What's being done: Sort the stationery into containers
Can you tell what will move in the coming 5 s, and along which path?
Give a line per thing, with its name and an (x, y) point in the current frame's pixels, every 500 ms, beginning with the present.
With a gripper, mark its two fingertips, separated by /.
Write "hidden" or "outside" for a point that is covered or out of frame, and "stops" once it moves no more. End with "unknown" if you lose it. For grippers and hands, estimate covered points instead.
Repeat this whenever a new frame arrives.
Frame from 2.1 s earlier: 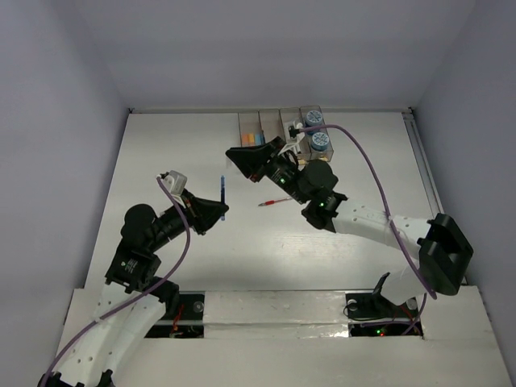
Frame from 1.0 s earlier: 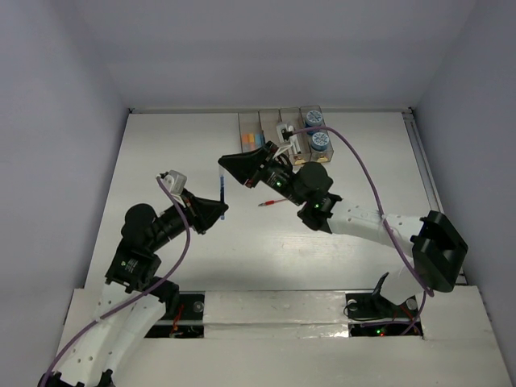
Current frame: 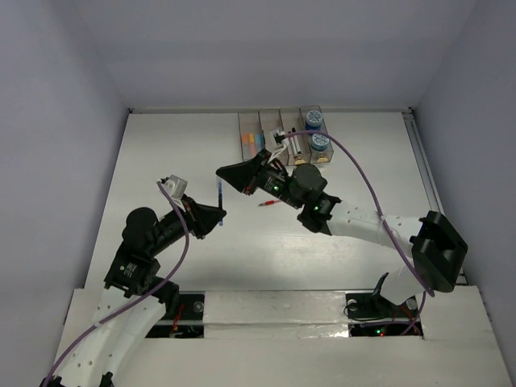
blue pen: (220, 202) (221, 208) (223, 204) (225, 201) (230, 198) (243, 183) (266, 135) (275, 133) (278, 144) hidden hidden
clear pen cap: (218, 180) (220, 186) (223, 182) (228, 178) (232, 175) (242, 161) (267, 117) (272, 118) (275, 134) hidden (274, 136)
robot's left gripper: (224, 208)/(224, 209) (224, 214)/(224, 214) (224, 209)/(225, 209) (225, 204)/(226, 204) (230, 203)/(231, 203) (223, 190)/(231, 194) (207, 190)/(229, 199) (200, 190)/(224, 199) (196, 190)/(220, 197) (193, 190)/(218, 197) (191, 190)/(216, 196)
robot's right gripper: (217, 172)/(219, 171) (219, 180)/(221, 179) (223, 177)/(224, 176) (225, 173)/(227, 172) (230, 172)/(231, 171) (239, 152)/(240, 151) (271, 104)/(273, 104) (268, 114)/(271, 114) (266, 120)/(280, 117) (271, 185)/(286, 169) (271, 207)/(284, 190)

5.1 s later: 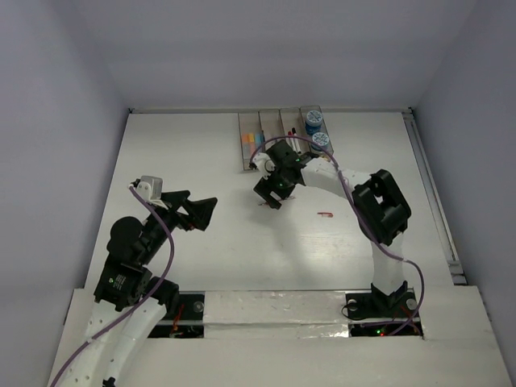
red pen: (277, 201) (278, 205) (263, 191) (244, 183) (218, 187) (215, 188) (212, 188) (208, 188) stops
red pen cap: (325, 214) (325, 214) (325, 214) (325, 214) hidden hidden hidden hidden (322, 213) (316, 211) (315, 211)
robot's left gripper: (191, 190)/(216, 196) (192, 190)/(216, 196) (201, 192)/(221, 198) (218, 199)/(228, 203) (220, 199)/(223, 201) (220, 199)/(220, 200) (217, 199)/(217, 199) stops
robot's right gripper: (271, 206)/(283, 189) (270, 203)/(273, 199) (265, 199)/(265, 199) (228, 171)/(228, 171) (214, 177)/(214, 177) (213, 181)/(213, 181) (227, 187)/(243, 179) (306, 200)/(328, 210) (316, 203)/(333, 213) (306, 197)/(318, 204) (309, 205)/(320, 206)

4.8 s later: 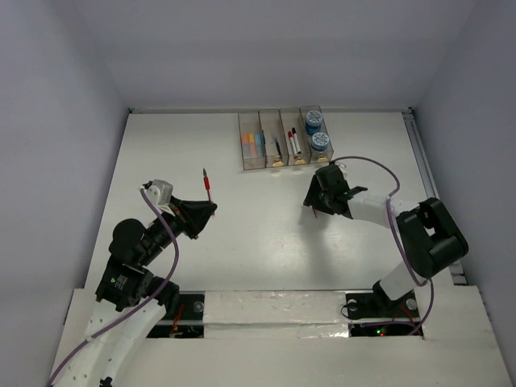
red pen: (209, 191) (209, 192) (212, 190) (224, 192) (238, 197) stops
red pen cap: (314, 211) (315, 211) (315, 212) (296, 196) (261, 164) (246, 163) (240, 166) (240, 169) (238, 176) (237, 183) (239, 180)
robot's left gripper: (215, 202)/(216, 202) (215, 202)/(216, 203) (216, 201)/(217, 201) (227, 203)/(228, 204) (239, 209)/(240, 210) (241, 210)/(242, 210) (240, 208)/(241, 209) (240, 208)/(240, 208) (239, 207)/(239, 208) (238, 213)/(238, 214) (239, 209)/(239, 209)
robot's right gripper: (306, 201)/(320, 206) (313, 206)/(321, 206) (317, 207)/(317, 207) (301, 191)/(301, 191) (261, 153)/(261, 153) (246, 149)/(246, 149) (242, 157)/(243, 157) (243, 160)/(243, 160) (239, 169)/(240, 169) (237, 177)/(238, 177) (241, 176)/(241, 176)

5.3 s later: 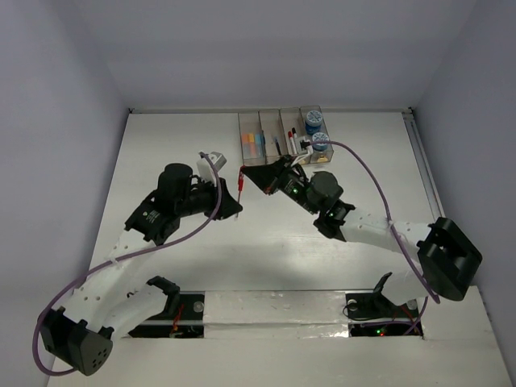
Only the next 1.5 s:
red pen: (239, 195) (255, 170) (275, 132) (273, 137)
red pen cap: (241, 176) (257, 152) (276, 116) (271, 125)
robot's left gripper: (240, 204)/(240, 205) (224, 184)/(242, 193) (208, 191)/(232, 200) (204, 190)/(229, 198)
robot's right gripper: (243, 172)/(243, 172) (261, 141)/(261, 141) (279, 95)/(279, 95) (265, 110)/(286, 109)

